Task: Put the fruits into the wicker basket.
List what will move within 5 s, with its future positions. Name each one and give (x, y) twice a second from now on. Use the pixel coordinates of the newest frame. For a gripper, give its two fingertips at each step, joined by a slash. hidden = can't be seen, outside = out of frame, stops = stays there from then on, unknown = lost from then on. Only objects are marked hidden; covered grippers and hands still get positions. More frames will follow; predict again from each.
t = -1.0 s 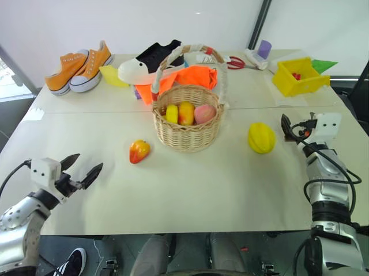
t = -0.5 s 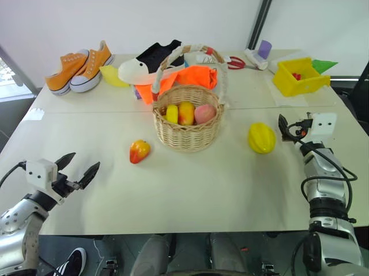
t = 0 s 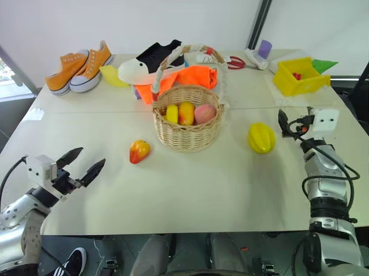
yellow starfruit: (262, 138) (262, 138) (262, 138) (259, 136) (234, 125) (181, 102) (196, 129) (193, 129) (198, 129) (200, 129) (197, 129)
red-yellow fruit: (139, 151) (139, 151) (139, 151) (139, 151) (139, 151) (139, 151) (139, 151) (139, 151) (145, 151) (138, 118) (187, 102)
wicker basket: (189, 109) (189, 109) (189, 109) (189, 109) (189, 109) (189, 109) (189, 109) (189, 109) (195, 109) (197, 109) (194, 109)
small yellow fruit: (172, 115) (172, 115) (172, 115) (172, 115) (172, 115) (172, 115) (172, 115) (172, 115) (178, 114) (180, 114) (176, 114)
orange-yellow mango: (186, 114) (186, 114) (186, 114) (186, 114) (186, 114) (186, 114) (188, 112) (187, 112) (193, 112) (195, 112) (191, 112)
pink peach: (205, 114) (205, 114) (205, 114) (205, 114) (205, 114) (205, 114) (205, 114) (205, 114) (211, 114) (213, 115) (210, 114)
left gripper: (83, 147)/(105, 159) (123, 141)/(138, 162) (140, 143)/(151, 167) (137, 145)/(149, 168) (121, 139)/(136, 162) (122, 136)/(140, 153) (115, 135)/(135, 150) (126, 141)/(146, 151) (137, 148)/(155, 154) (130, 117)/(151, 122) (174, 96)/(195, 105)
right gripper: (280, 109)/(308, 107) (261, 130)/(290, 124) (246, 138)/(271, 125) (250, 139)/(267, 126) (232, 128)/(247, 116) (177, 103)/(192, 92) (191, 124)/(206, 102) (222, 178)/(232, 148) (213, 171)/(224, 140) (217, 152)/(234, 128) (211, 139)/(231, 116)

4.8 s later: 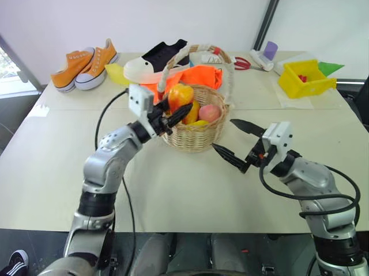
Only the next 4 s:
yellow starfruit: (197, 129) (197, 129) (194, 129) (195, 129) (231, 129) (283, 135) (303, 138) (305, 139) (298, 135)
red-yellow fruit: (180, 98) (197, 107) (197, 112) (198, 112) (236, 113) (292, 119) (315, 125) (317, 126) (308, 122)
wicker basket: (194, 109) (194, 109) (190, 109) (191, 108) (231, 108) (289, 113) (310, 117) (311, 118) (306, 115)
small yellow fruit: (176, 114) (175, 113) (172, 113) (173, 114) (210, 113) (263, 115) (287, 116) (289, 117) (281, 114)
orange-yellow mango: (191, 112) (190, 112) (187, 112) (188, 112) (225, 111) (279, 115) (302, 121) (303, 121) (296, 118)
pink peach: (210, 114) (210, 114) (207, 114) (208, 113) (248, 114) (306, 122) (326, 130) (330, 132) (321, 128)
left gripper: (172, 98)/(193, 103) (177, 94)/(198, 108) (129, 127)/(149, 143) (105, 139)/(126, 154) (112, 134)/(131, 151) (137, 130)/(151, 149) (147, 132)/(157, 152) (150, 134)/(160, 154) (124, 123)/(142, 136)
right gripper: (212, 144)/(230, 120) (211, 131)/(232, 110) (219, 102)/(245, 92) (218, 94)/(234, 91) (262, 94)/(272, 93) (327, 104)/(337, 103) (337, 112)/(363, 114) (352, 112)/(368, 112) (227, 143)/(253, 127)

